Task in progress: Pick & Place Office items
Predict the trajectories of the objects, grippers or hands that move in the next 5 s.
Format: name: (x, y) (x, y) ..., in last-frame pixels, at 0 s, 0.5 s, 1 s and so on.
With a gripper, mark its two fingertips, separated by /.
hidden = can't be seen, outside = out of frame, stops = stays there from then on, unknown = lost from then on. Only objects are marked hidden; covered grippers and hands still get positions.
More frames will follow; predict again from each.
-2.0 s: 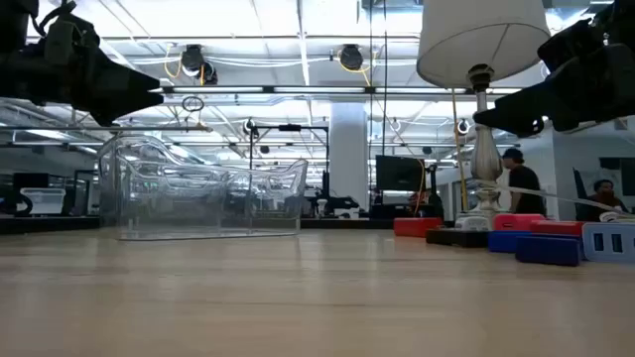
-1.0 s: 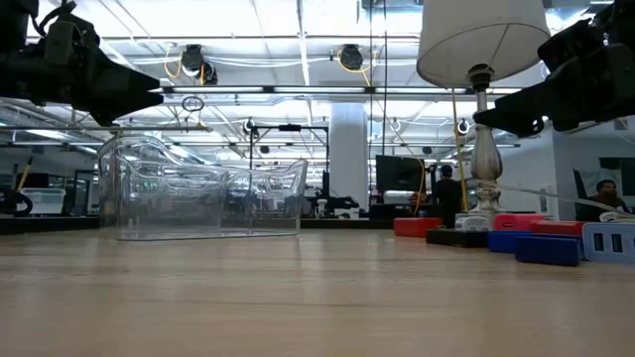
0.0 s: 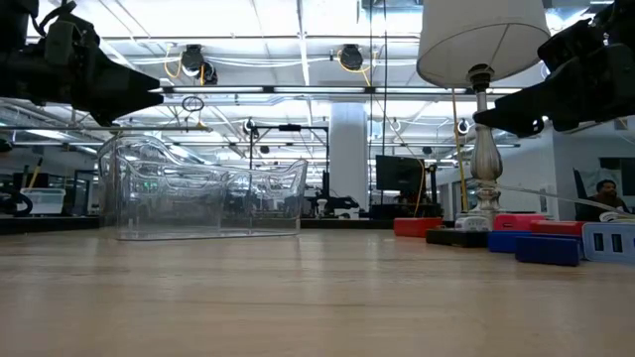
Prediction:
robot's right gripper: (503, 132)/(484, 140) (497, 103)/(483, 132) (498, 75)/(482, 116) (493, 112)/(480, 147) (590, 86)/(547, 118) outside/(604, 207) outside/(620, 233) outside/(614, 232) outside/(621, 247) outside/(633, 252) outside

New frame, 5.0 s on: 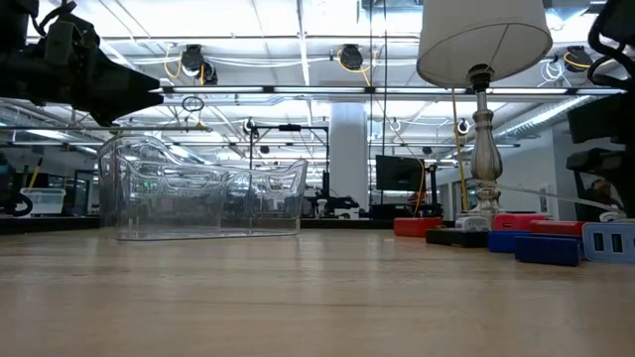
green USB charger: (623, 214) (617, 168) (523, 60) (421, 35) (374, 59) (345, 78) (353, 65) (353, 66) (350, 69) (351, 69) (309, 71)
robot's left gripper: (162, 100)/(158, 87) (162, 100)/(158, 87) (163, 96)/(159, 81) (168, 80)/(164, 62) (223, 93)/(222, 72) (324, 56)/(330, 20) (319, 78)/(331, 54) (341, 69)/(355, 46) (347, 80)/(361, 56) (349, 73)/(358, 59) (339, 57)/(346, 46)
robot's right gripper: outside outside/(633, 180) (529, 68)/(506, 80) (414, 39)/(405, 48) (361, 74)/(359, 73) (343, 93)/(346, 80) (352, 82)/(356, 69) (352, 83)/(357, 71) (349, 82)/(353, 71) (349, 83)/(354, 71) (348, 78)/(358, 70)

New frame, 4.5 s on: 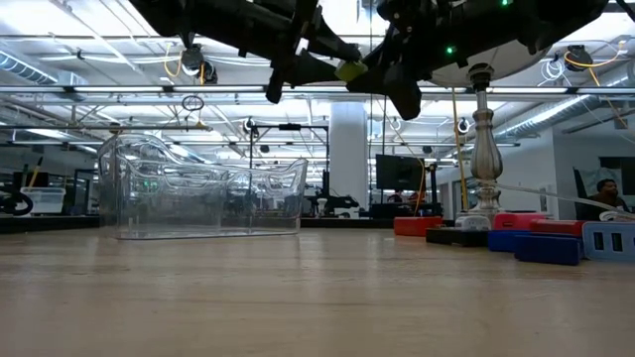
green USB charger: (351, 69) (309, 71) (267, 73) (224, 74) (183, 107) (154, 147) (150, 168) (160, 190) (186, 215) (167, 217) (165, 217)
robot's left gripper: (349, 73)/(358, 59) (339, 57)/(346, 46) (288, 24)/(293, 14) (223, 74)/(229, 67) (178, 97)/(186, 94) (149, 146)/(161, 144) (146, 170)/(159, 168) (147, 177)/(161, 176) (174, 153)/(185, 150) (208, 109)/(212, 99) (214, 123)/(220, 102)
robot's right gripper: (349, 83)/(354, 71) (348, 78)/(358, 70) (387, 28)/(392, 38) (424, 11)/(426, 27) (445, 8)/(438, 28) (441, 18)/(439, 37) (441, 17)/(438, 36) (436, 22)/(434, 40) (434, 28)/(433, 45) (449, 78)/(445, 94) (504, 190)/(490, 187)

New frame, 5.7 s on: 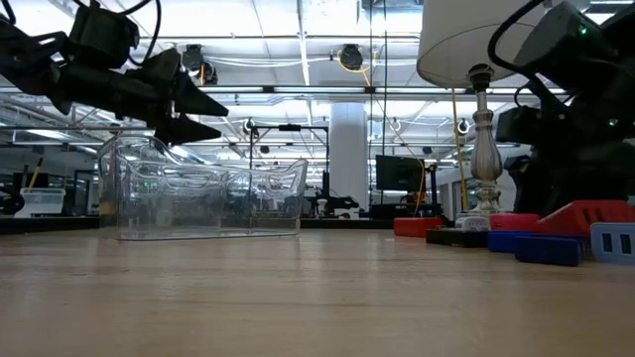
pink USB charger: (515, 224) (512, 224) (512, 224) (515, 224) (518, 217) (485, 182) (452, 146) (418, 115) (383, 89) (370, 76) (370, 73)
red multiport charger: (585, 222) (577, 238) stops
robot's left gripper: (223, 135)/(229, 114) (223, 136)/(230, 115) (223, 136)/(230, 115) (223, 136)/(230, 115) (223, 136)/(230, 115) (223, 136)/(230, 115) (223, 136)/(230, 115) (230, 113)/(233, 84) (265, 79)/(269, 45) (327, 85)/(338, 52) (357, 81)/(371, 46)
robot's right gripper: (535, 240)/(514, 233) (523, 237)/(507, 233) (521, 236)/(507, 232) (526, 239)/(512, 235) (540, 245)/(524, 242) (531, 241)/(518, 238) (475, 178)/(472, 175) (406, 113)/(409, 110) (370, 97)/(374, 89) (365, 86)/(369, 76) (366, 87)/(369, 76)

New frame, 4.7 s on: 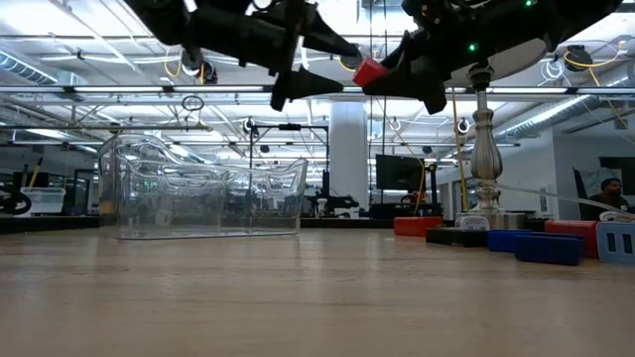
pink USB charger: (370, 74) (369, 73) (365, 75) (364, 75) (364, 75) (361, 75) (341, 65) (292, 53) (241, 74) (200, 112) (169, 140)
robot's left gripper: (345, 88)/(358, 55) (357, 80)/(372, 45) (362, 92)/(378, 58) (362, 93)/(378, 60) (364, 87)/(374, 66) (364, 87)/(373, 70) (343, 75)/(351, 61) (293, 50)/(300, 39) (236, 77)/(242, 68) (201, 113)/(209, 107) (169, 140)/(181, 138)
robot's right gripper: (366, 87)/(369, 76) (365, 86)/(369, 76) (360, 93)/(363, 81) (359, 87)/(363, 75) (359, 87)/(363, 75) (357, 87)/(364, 78) (365, 76)/(376, 71) (402, 57)/(409, 63) (425, 51)/(431, 61) (428, 42)/(431, 55) (427, 42)/(431, 55)

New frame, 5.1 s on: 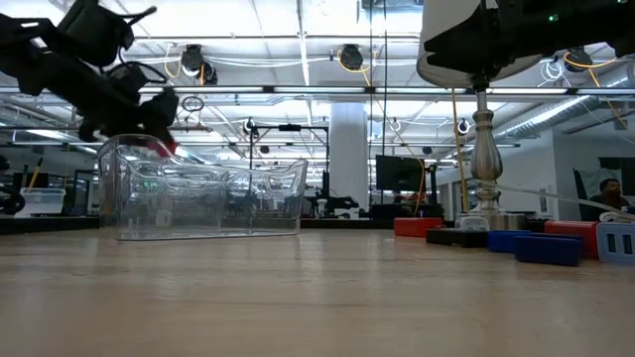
pink USB charger: (163, 146) (145, 169) (142, 182) (138, 209) (137, 218) stops
robot's left gripper: (158, 145)/(172, 143) (137, 166)/(155, 164) (133, 181)/(153, 180) (135, 179)/(157, 179) (201, 138)/(213, 127) (216, 87)/(224, 72) (220, 75)/(228, 62) (223, 73)/(232, 55) (218, 82)/(225, 67) (172, 80)/(177, 65) (180, 90)/(186, 75)
robot's right gripper: (427, 42)/(431, 55) (427, 42)/(431, 55) (427, 42)/(431, 55) (427, 42)/(431, 55) (458, 37)/(443, 56) (432, 143)/(441, 142) (425, 201)/(439, 198) (409, 196)/(425, 195) (411, 199)/(425, 199) (419, 209)/(434, 207) (409, 226)/(429, 223)

